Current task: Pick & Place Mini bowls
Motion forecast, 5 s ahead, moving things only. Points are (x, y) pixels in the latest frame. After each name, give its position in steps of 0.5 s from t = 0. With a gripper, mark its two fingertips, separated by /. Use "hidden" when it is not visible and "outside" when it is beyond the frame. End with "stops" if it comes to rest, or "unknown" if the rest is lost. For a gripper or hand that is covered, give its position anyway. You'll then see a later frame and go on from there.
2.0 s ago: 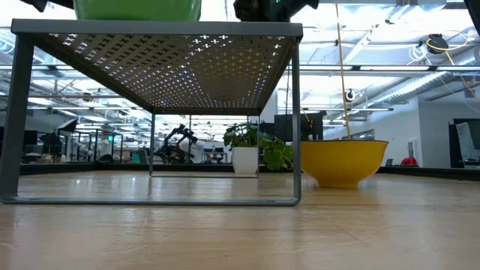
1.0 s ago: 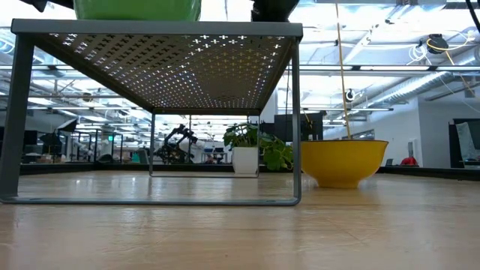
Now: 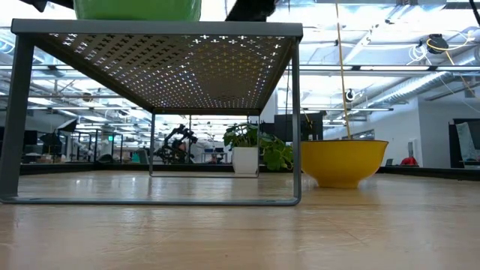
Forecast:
yellow bowl: (340, 162) (340, 162) (340, 162) (340, 162) (340, 162) (340, 162) (340, 162) (340, 162) (340, 162) (343, 162) (355, 163)
robot's right gripper: (224, 34)/(224, 34) (224, 71)/(224, 71) (240, 81)/(240, 81) (209, 59)/(209, 59) (212, 66)/(212, 66) (244, 27)/(244, 27) (335, 71)/(333, 74) (349, 133)/(348, 135) (354, 153)/(353, 155) stops

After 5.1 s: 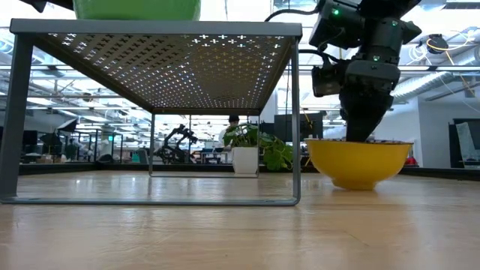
yellow bowl: (358, 163) (332, 82) hidden hidden (219, 40) (224, 49) (227, 56) stops
robot's right gripper: (354, 152)/(354, 152) (334, 93)/(334, 94) outside (229, 10)/(229, 10) (232, 54)/(232, 54) (234, 58)/(234, 58) (234, 58)/(234, 58) (237, 72)/(238, 72) (233, 60)/(234, 62) (223, 40)/(226, 47) (221, 64)/(221, 69)

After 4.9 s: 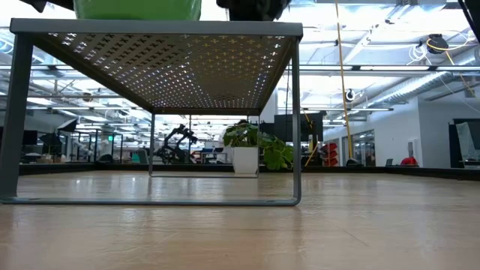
robot's left gripper: (176, 27)/(176, 25) (176, 27)/(176, 25) (176, 27)/(176, 25) (176, 27)/(176, 25) (176, 27)/(176, 25) (176, 27)/(176, 25) (159, 8)/(157, 5) outside (103, 25)/(98, 22) (112, 41)/(109, 38) (112, 40)/(109, 38)
robot's right gripper: (218, 53)/(219, 59) (217, 61)/(218, 65) (201, 20)/(201, 26) (200, 29)/(201, 34) outside outside (384, 7)/(383, 7) (394, 27)/(394, 27) (388, 48)/(388, 48) (393, 61)/(393, 61) (393, 62)/(393, 62)

